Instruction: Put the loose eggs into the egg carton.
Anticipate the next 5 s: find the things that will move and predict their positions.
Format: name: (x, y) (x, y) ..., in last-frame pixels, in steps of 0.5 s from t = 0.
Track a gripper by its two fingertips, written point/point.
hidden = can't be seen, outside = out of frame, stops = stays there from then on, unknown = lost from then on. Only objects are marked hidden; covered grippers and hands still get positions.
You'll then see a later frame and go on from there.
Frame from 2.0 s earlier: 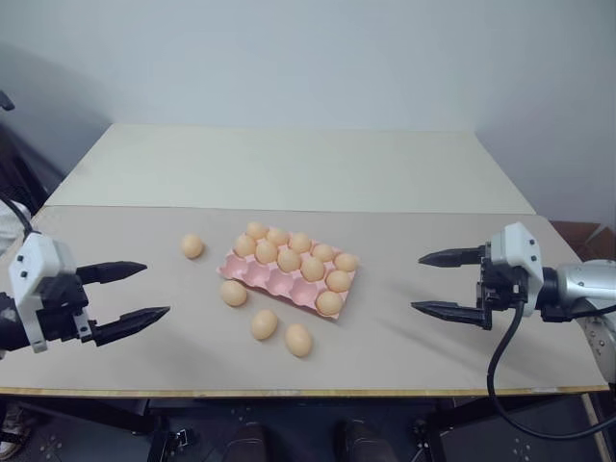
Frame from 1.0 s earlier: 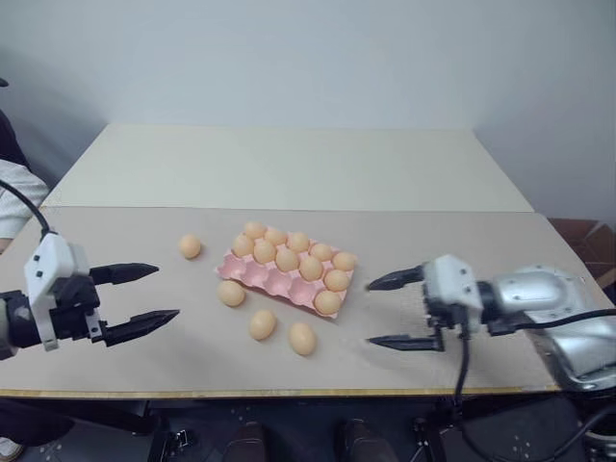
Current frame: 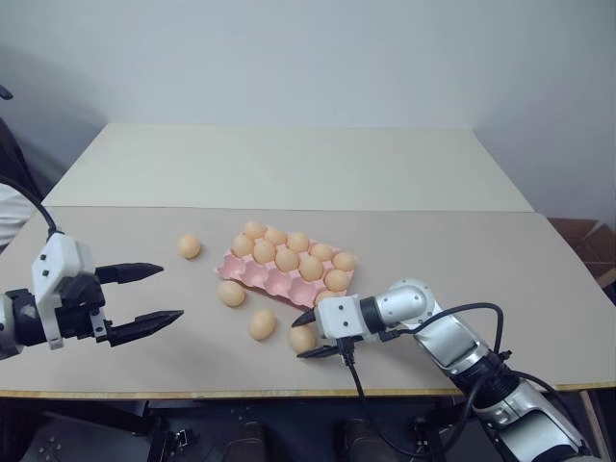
brown egg: (302, 339) (297, 295) (296, 290) (298, 291) (298, 291) hidden hidden hidden hidden hidden (295, 292)
brown egg: (263, 324) (260, 325) (258, 326) (259, 326) (260, 325) (259, 326) (257, 326) (256, 326) (259, 308) (262, 290) (266, 276)
left gripper: (165, 269)/(184, 312) (164, 268)/(184, 311) (163, 267)/(183, 310) (157, 265)/(177, 307) (147, 271)/(165, 313) (147, 271)/(165, 314) (151, 270)/(168, 314) (154, 273)/(170, 318) (152, 273)/(170, 317) stops
right gripper: (292, 325)/(296, 356) (289, 281)/(290, 310) (293, 259)/(290, 299) (357, 256)/(352, 301) (394, 274)/(393, 321) (362, 282)/(362, 331) (299, 291)/(301, 339) (250, 302)/(254, 348) (254, 287)/(255, 326) (258, 272)/(256, 304) (263, 258)/(259, 291)

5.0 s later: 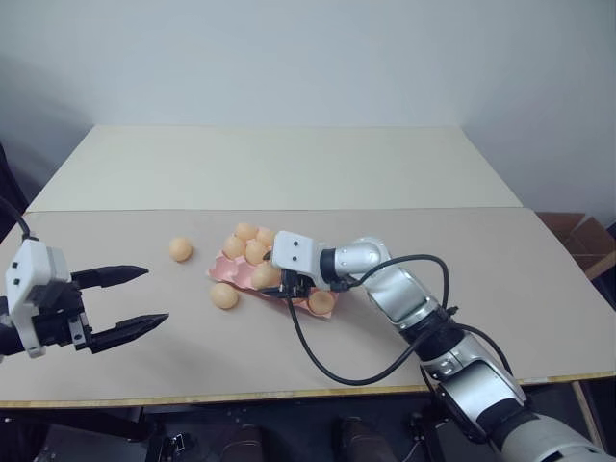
brown egg: (266, 276) (269, 279) (272, 281) (274, 283) stops
brown egg: (224, 295) (226, 295) (227, 295) (228, 295) (229, 293) (226, 289) (223, 279) (236, 276) (249, 272) (254, 270) (254, 270)
brown egg: (180, 249) (182, 249) (184, 249) (186, 248) (189, 247) stops
left gripper: (149, 270)/(169, 315) (149, 270)/(169, 313) (149, 270)/(169, 312) (169, 277)/(191, 313) (205, 279)/(232, 303) (222, 276)/(244, 291) (218, 266)/(237, 283) (203, 257)/(226, 281) (187, 248)/(214, 279) (146, 266)/(169, 305) (142, 256)/(168, 290)
right gripper: (263, 258)/(259, 291) (324, 261)/(322, 300) (385, 263)/(386, 309) (420, 263)/(421, 313) (415, 256)/(414, 308) (414, 252)/(411, 307) (418, 245)/(412, 298) (417, 244)/(411, 297) (417, 243)/(409, 296) (404, 273)/(410, 331) (405, 272)/(410, 328)

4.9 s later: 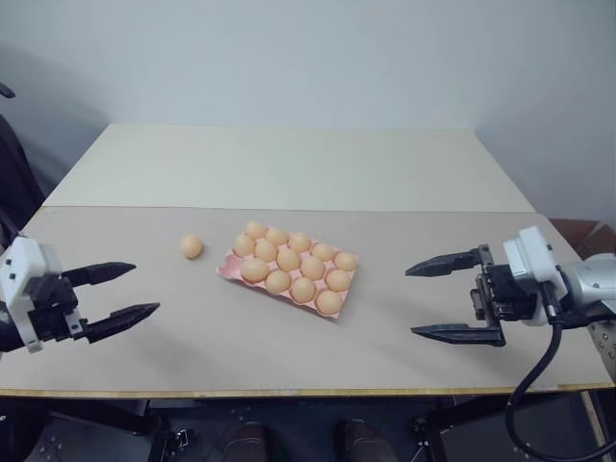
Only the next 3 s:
brown egg: (192, 246) (192, 246) (201, 250) (211, 253) (221, 259) (226, 262) (230, 266)
left gripper: (136, 266)/(161, 304) (166, 219)/(198, 235) (185, 228)/(212, 244) (205, 237)/(226, 254) (212, 246)/(230, 265) (169, 248)/(191, 274) (127, 249)/(152, 283)
right gripper: (405, 272)/(411, 329) (404, 269)/(408, 325) (407, 267)/(409, 323) (409, 265)/(410, 322) (412, 265)/(412, 321) (414, 265)/(414, 320) (417, 264)/(417, 319)

